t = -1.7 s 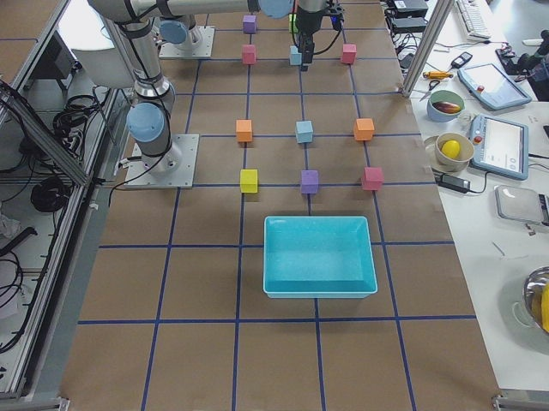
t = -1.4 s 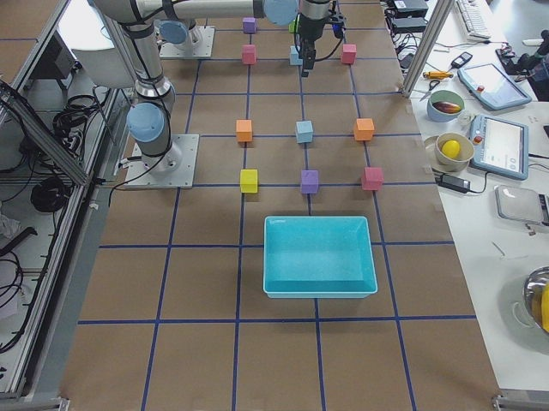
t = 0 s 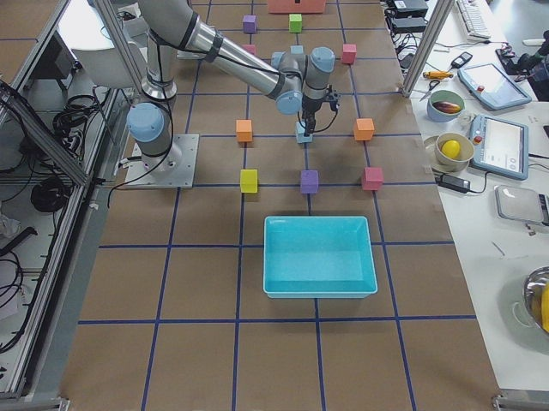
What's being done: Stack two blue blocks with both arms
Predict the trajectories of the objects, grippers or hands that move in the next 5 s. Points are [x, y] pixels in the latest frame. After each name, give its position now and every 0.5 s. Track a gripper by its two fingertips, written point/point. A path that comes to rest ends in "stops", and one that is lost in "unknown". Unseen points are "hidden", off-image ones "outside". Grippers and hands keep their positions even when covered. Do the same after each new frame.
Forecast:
light blue block: [304, 131] [305, 128] [306, 125] [294, 104] [284, 92] [279, 91] stops
light blue block: [296, 55] [296, 55] [296, 55] hidden hidden hidden [302, 51] [301, 49] hidden hidden [286, 63]
robot's left gripper: outside/[299, 3] [298, 19]/[298, 29] [300, 38]/[300, 49] [299, 43]/[299, 55] [298, 47]/[298, 57] [300, 48]/[300, 55] [304, 45]/[304, 51] [303, 44]/[302, 50] [301, 41]/[300, 48] [296, 45]/[296, 51] [288, 56]/[288, 63]
robot's right gripper: [305, 119]/[306, 135] [307, 122]/[308, 138] [309, 122]/[310, 132] [299, 95]/[299, 104] [283, 82]/[282, 90] [278, 84]/[278, 92] [277, 83]/[277, 91] [278, 81]/[278, 92] [283, 75]/[283, 91] [300, 76]/[301, 92] [308, 67]/[309, 83]

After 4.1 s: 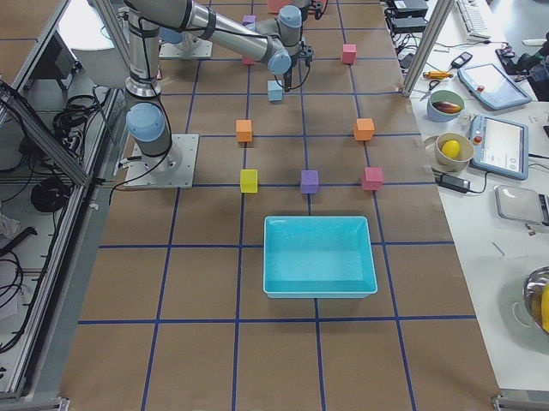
light blue block: hidden hidden [285, 64] [279, 70] [276, 74] [274, 77] stops
robot's left gripper: [300, 41]/[300, 48] [294, 47]/[294, 53] [285, 57]/[286, 64] [280, 62]/[281, 70] [278, 69]/[279, 76] stops
robot's right gripper: [286, 75]/[286, 90] [303, 75]/[303, 92] [309, 67]/[309, 83] [310, 66]/[310, 83] [301, 61]/[302, 78] stops

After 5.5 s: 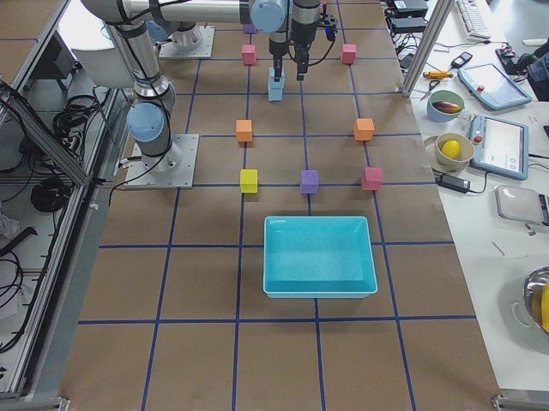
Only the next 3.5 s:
robot's left gripper: [278, 71]/[278, 80] [278, 65]/[279, 80] [283, 56]/[284, 70] [292, 27]/[290, 39] outside/[292, 10] outside outside outside

